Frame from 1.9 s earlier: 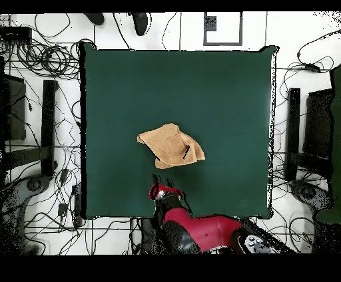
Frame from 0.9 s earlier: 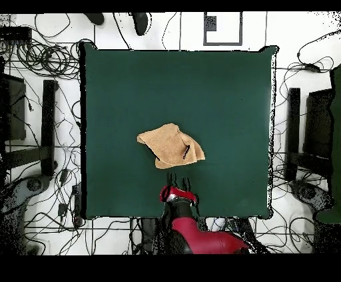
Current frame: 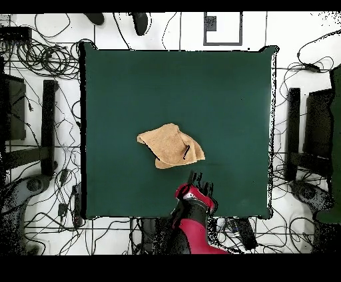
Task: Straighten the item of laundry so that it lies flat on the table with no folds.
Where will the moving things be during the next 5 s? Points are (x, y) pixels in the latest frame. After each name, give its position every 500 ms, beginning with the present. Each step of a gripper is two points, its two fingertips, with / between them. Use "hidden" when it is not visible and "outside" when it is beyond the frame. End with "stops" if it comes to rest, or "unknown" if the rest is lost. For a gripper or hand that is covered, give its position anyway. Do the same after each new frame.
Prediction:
robot gripper: (193, 171)/(207, 183) (188, 190)/(200, 204) (188, 194)/(198, 205) (190, 192)/(199, 201) (186, 187)/(198, 199) (178, 184)/(190, 195) (168, 190)/(179, 200) (173, 196)/(182, 205) (173, 199)/(180, 208) (167, 201)/(171, 209) (166, 201)/(170, 207)

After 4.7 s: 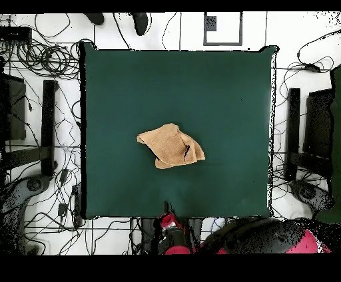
robot gripper: (166, 201)/(170, 208) (166, 201)/(169, 206) (168, 197)/(172, 203) (169, 194)/(173, 200) (168, 192)/(172, 199) (169, 190)/(173, 196) (170, 188)/(174, 195) (171, 185)/(175, 191) (175, 181)/(178, 187) (180, 179)/(185, 185) (180, 180)/(186, 186)

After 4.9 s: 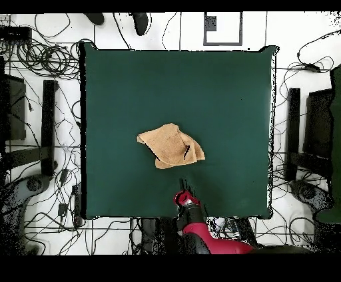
robot gripper: (181, 179)/(186, 185) (175, 181)/(183, 188) (174, 180)/(183, 187) (174, 173)/(182, 178) (170, 167)/(179, 173) (169, 164)/(179, 170) (174, 158)/(183, 166) (180, 154)/(189, 163) (188, 155)/(196, 165) (190, 158)/(198, 168) (186, 159)/(194, 168)

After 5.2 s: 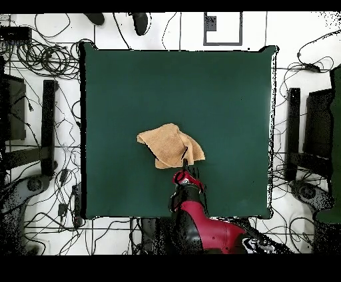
robot gripper: (185, 159)/(194, 168) (187, 159)/(197, 167) (184, 158)/(194, 165) (178, 157)/(189, 164) (175, 157)/(186, 164) (174, 157)/(184, 165) (180, 163)/(190, 171) (180, 167)/(191, 175) (172, 167)/(184, 175) (168, 173)/(179, 180) (172, 179)/(180, 186)

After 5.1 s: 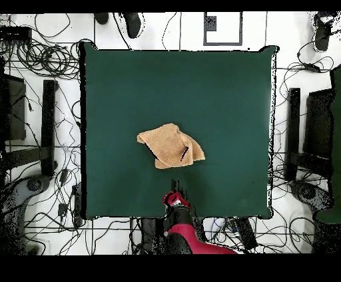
robot gripper: (173, 180)/(180, 188) (171, 178)/(178, 186) (170, 178)/(177, 187) (173, 178)/(179, 186) (172, 179)/(177, 187) (173, 178)/(177, 185) (174, 174)/(177, 181) (175, 170)/(177, 177) (175, 167)/(177, 173) (177, 165)/(180, 172) (179, 164)/(181, 171)

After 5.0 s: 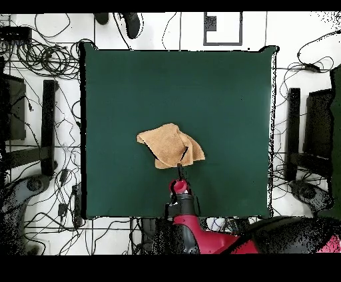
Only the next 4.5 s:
robot gripper: (179, 164)/(181, 171) (180, 162)/(182, 169) (183, 156)/(185, 163) (185, 152)/(186, 159) (183, 153)/(184, 159) stops

